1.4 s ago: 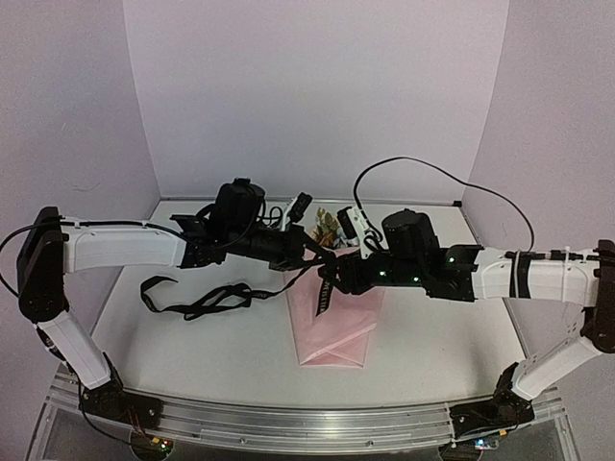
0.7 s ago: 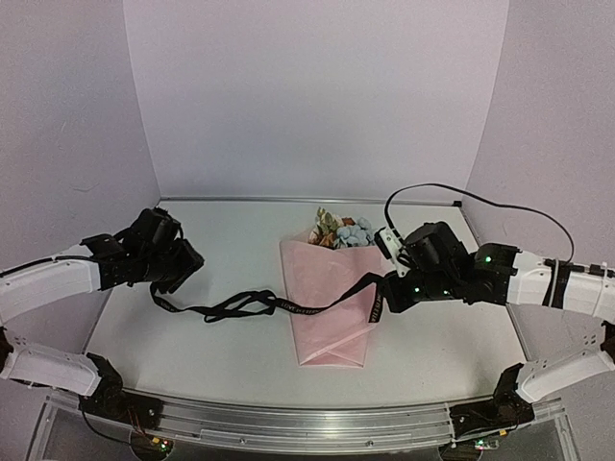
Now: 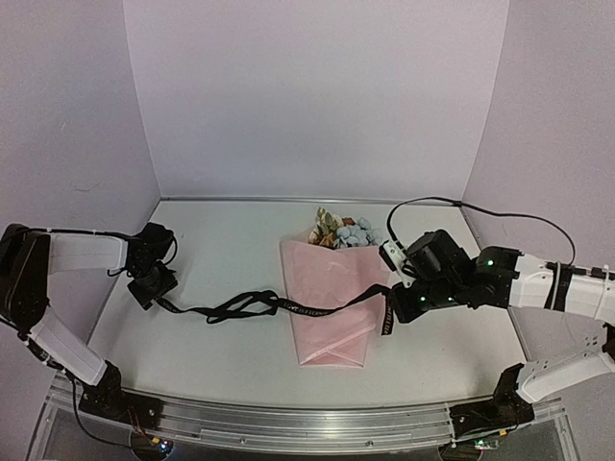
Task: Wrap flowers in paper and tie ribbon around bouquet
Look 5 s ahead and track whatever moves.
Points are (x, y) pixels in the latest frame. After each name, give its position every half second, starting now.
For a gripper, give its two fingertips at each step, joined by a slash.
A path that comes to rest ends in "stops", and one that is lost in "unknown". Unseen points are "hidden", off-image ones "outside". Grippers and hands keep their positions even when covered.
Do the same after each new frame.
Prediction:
black printed ribbon: (271, 303) (282, 297) (293, 290) (305, 288) (320, 308) (326, 326) (315, 331) stops
left gripper: (160, 298)/(157, 301) (147, 280)/(144, 283) (134, 262)/(131, 265) (122, 249)/(119, 252) (110, 254)/(108, 257) (116, 285)/(113, 288) (132, 270)/(102, 309) (159, 251)/(122, 285) (251, 285)/(205, 303) (285, 306)/(240, 315) (295, 318)/(270, 323)
right gripper: (388, 291)/(390, 296) (423, 281)/(425, 286) (458, 272)/(459, 277) (493, 261)/(495, 266) (530, 246)/(532, 251) (531, 273)/(534, 277) (519, 301)/(564, 292) (494, 299)/(539, 303) (404, 308)/(439, 318) (362, 306)/(390, 320) (349, 305)/(373, 318)

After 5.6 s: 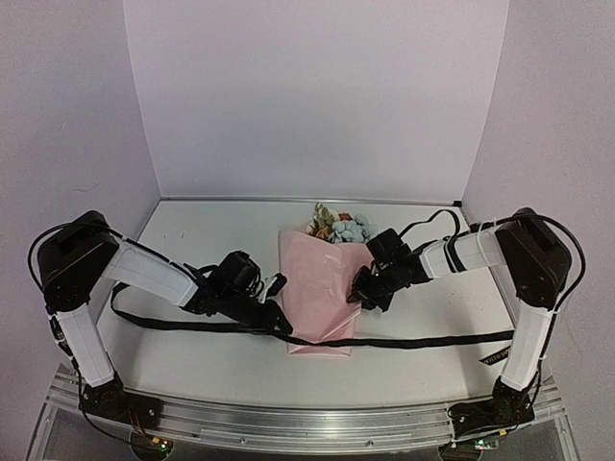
pink paper-wrapped bouquet: (325, 282) (325, 280) (325, 277) (325, 276) (326, 276) (325, 288) (324, 300) (323, 313) stops
left gripper: (292, 329)/(283, 333) (291, 317)/(267, 324) (290, 304)/(252, 315) (291, 296)/(261, 305) (294, 290)/(287, 294) (292, 300)/(286, 302) (289, 310)/(284, 313) (286, 320)/(282, 323) (241, 311)/(227, 327) (196, 302)/(173, 331) (165, 300)/(138, 335)
right gripper: (349, 300)/(358, 303) (349, 294)/(358, 298) (350, 288)/(357, 292) (350, 287)/(357, 291) (352, 289)/(358, 292) (352, 303)/(359, 306) (353, 318)/(360, 320) (354, 332)/(361, 335) (385, 332)/(409, 342) (417, 332)/(457, 349) (443, 337)/(486, 360)

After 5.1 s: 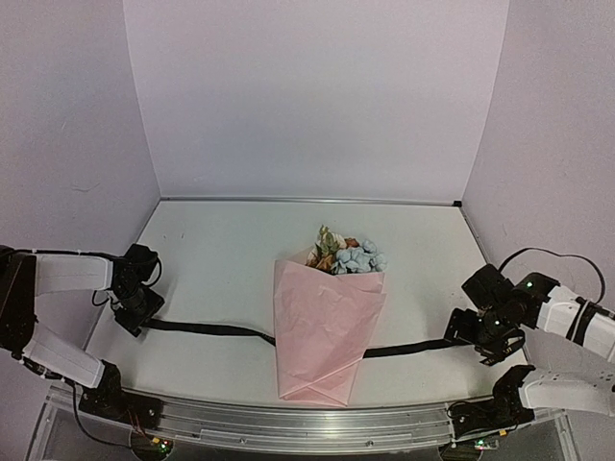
black printed ribbon: (317, 344) (317, 344) (320, 342) (322, 341) (323, 340) (323, 337) (324, 337) (324, 335) (333, 330) (369, 328) (392, 326)
left gripper: (162, 302)/(136, 336) (156, 312)/(146, 322) (160, 303)/(156, 307) (164, 298)/(161, 301) (166, 295)/(164, 298) (168, 291)/(165, 294) (168, 290)/(165, 293) (169, 285)/(166, 288) (195, 256)/(192, 260) (275, 230)/(272, 236) (377, 340)/(370, 346)
right gripper: (446, 339)/(486, 363) (455, 343)/(490, 364) (448, 336)/(491, 369) (441, 326)/(470, 359) (452, 332)/(463, 343) (453, 330)/(459, 335) (452, 334)/(459, 340) (451, 328)/(457, 333) (442, 306)/(447, 309) (425, 291)/(430, 294) (410, 285)/(415, 288)

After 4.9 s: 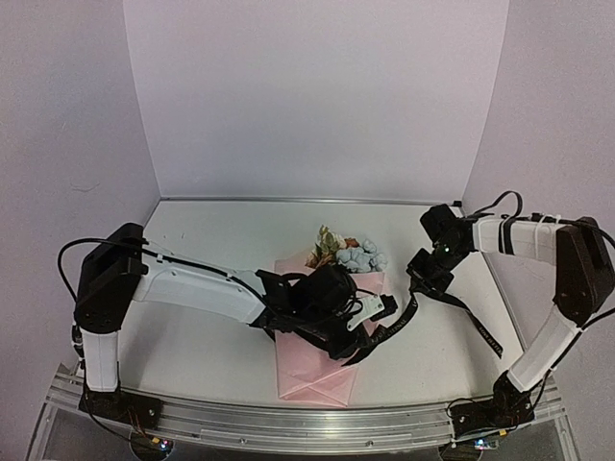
black printed ribbon: (394, 326) (379, 327) (379, 329) (379, 331) (360, 334) (351, 333) (350, 332) (350, 331) (349, 331) (347, 331) (343, 331)
left gripper: (371, 345)/(366, 350) (416, 308)/(396, 325) (407, 309)/(385, 323) (398, 309)/(375, 321) (314, 284)/(293, 298) (279, 283)/(260, 298) (278, 294)/(260, 307) (279, 301)/(260, 313) (293, 321)/(273, 333) (294, 325)/(279, 335) (292, 317)/(286, 323)
right gripper: (411, 288)/(416, 291) (404, 267)/(408, 271) (401, 269)/(406, 273) (398, 271)/(403, 274) (357, 310)/(375, 310) (349, 306)/(376, 306) (355, 284)/(386, 291) (363, 280)/(371, 284) (367, 271)/(372, 274) (348, 270)/(353, 273) (323, 276)/(327, 280)

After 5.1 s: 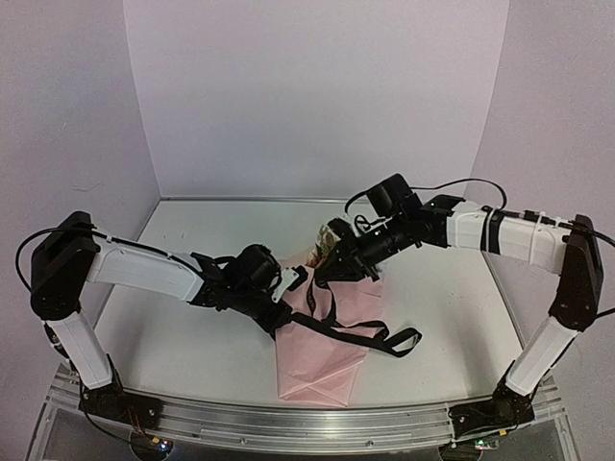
left gripper: (292, 315)/(288, 320) (294, 303)/(290, 307) (295, 300)/(291, 304) (294, 307)/(290, 312) (295, 309)/(291, 314) (293, 316)/(283, 325) (292, 322)/(282, 330) (293, 327)/(282, 336) (295, 320)/(281, 330) (294, 317)/(280, 326) (293, 315)/(279, 322)
right gripper: (316, 278)/(320, 281) (310, 303)/(318, 308) (329, 319)/(343, 323) (340, 311)/(355, 315) (319, 317)/(332, 321) (328, 315)/(341, 318) (334, 313)/(348, 316) (327, 316)/(344, 319) (338, 317)/(357, 320) (360, 320)/(385, 323) (380, 324)/(410, 326)

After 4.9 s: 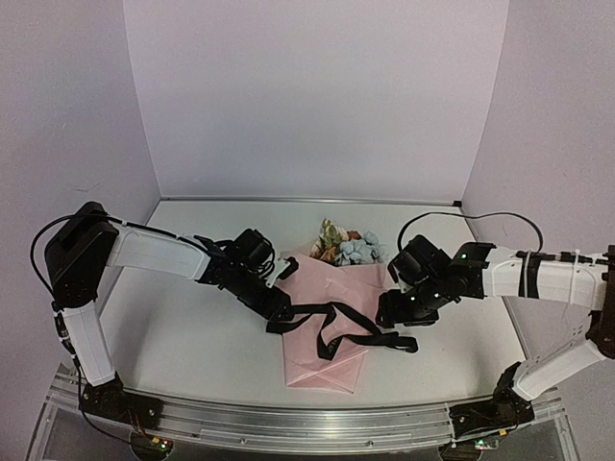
black printed ribbon: (339, 328) (339, 328) (338, 328) (338, 328) (338, 328) (336, 328) (336, 326) (336, 324) (333, 320) (327, 318) (318, 312)
left gripper: (293, 314)/(280, 322) (289, 318)/(277, 324) (285, 312)/(276, 318) (285, 307)/(279, 312) (282, 302)/(277, 306) (274, 293)/(270, 297) (261, 285)/(257, 288) (256, 283)/(252, 287) (240, 278)/(237, 282) (214, 281)/(210, 284) (174, 296)/(169, 299)
right gripper: (380, 324)/(408, 326) (386, 324)/(417, 326) (393, 333)/(425, 334) (399, 340)/(427, 342) (403, 342)/(426, 345) (411, 345)/(425, 347) (427, 340)/(435, 341) (435, 331)/(441, 332) (441, 311)/(447, 312) (443, 294)/(449, 295) (453, 302)/(458, 303)

